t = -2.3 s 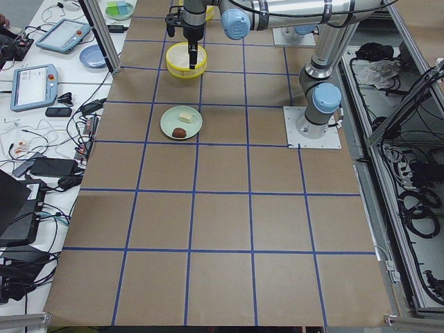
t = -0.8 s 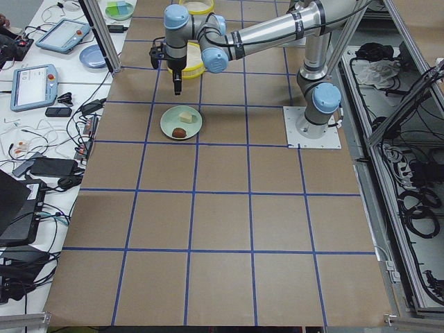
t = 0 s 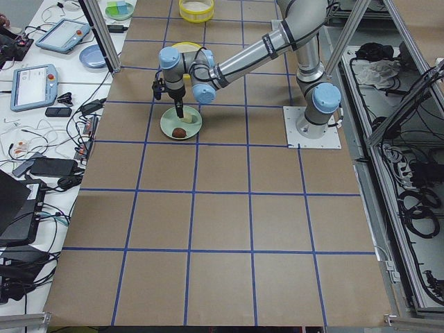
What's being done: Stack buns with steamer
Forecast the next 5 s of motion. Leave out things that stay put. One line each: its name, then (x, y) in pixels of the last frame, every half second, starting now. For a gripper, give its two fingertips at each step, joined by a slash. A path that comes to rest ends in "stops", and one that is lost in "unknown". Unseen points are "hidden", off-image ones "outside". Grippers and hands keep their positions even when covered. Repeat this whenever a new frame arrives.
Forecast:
pale yellow bun: (185, 117) (184, 117) (184, 117) (175, 108) (170, 86) (174, 62) (177, 55) stops
left gripper: (180, 118)/(181, 112) (181, 119)/(182, 113) (181, 120)/(182, 114) (177, 111)/(178, 106) (175, 89)/(177, 85) (180, 66)/(181, 62) (184, 58)/(185, 54) (184, 55)/(185, 50) (177, 61)/(178, 56) (172, 79)/(173, 74) (173, 103)/(174, 97)

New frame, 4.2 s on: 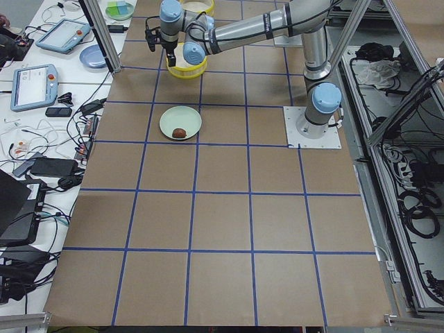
brown bun: (179, 133) (179, 133) (179, 133) (179, 132) (179, 131) (177, 130) (174, 125) (172, 115) (172, 107) (173, 102) (174, 96)
yellow steamer tier: (196, 9) (196, 9) (196, 9) (197, 9) (197, 9) (197, 7) (194, 7) (188, 15) (185, 24) (185, 33) (185, 43)
left gripper: (171, 67)/(173, 62) (172, 91)/(173, 85) (173, 115)/(174, 109) (173, 129)/(174, 123) (173, 132)/(174, 126) (171, 131)/(172, 126) (168, 126)/(169, 121) (167, 117)/(168, 112) (167, 110)/(168, 105) (169, 105)/(170, 100) (170, 100)/(171, 95)
right gripper: outside outside outside outside outside outside outside outside (188, 12)/(188, 8) (189, 22)/(188, 18) (189, 32)/(189, 28)

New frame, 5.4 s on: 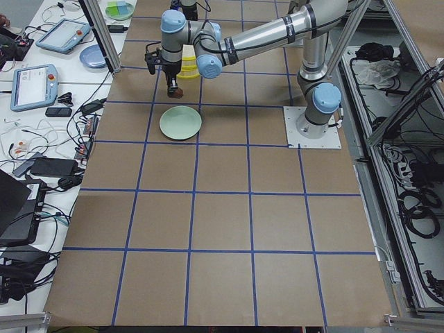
brown bun: (176, 92) (175, 91) (174, 89) (175, 78) (179, 57) (182, 40) (173, 47) (174, 49) stops
left gripper: (171, 96)/(172, 92) (171, 94)/(172, 89) (170, 92)/(171, 87) (171, 82)/(172, 77) (177, 61)/(178, 56) (183, 45)/(184, 40) (184, 52)/(185, 47) (186, 58)/(186, 53) (188, 64)/(188, 59) (189, 70)/(189, 65) (192, 72)/(193, 67)
right gripper: (189, 40)/(189, 35) (189, 39)/(189, 34) (189, 39)/(189, 33) (189, 26)/(189, 21) outside outside outside outside outside outside outside

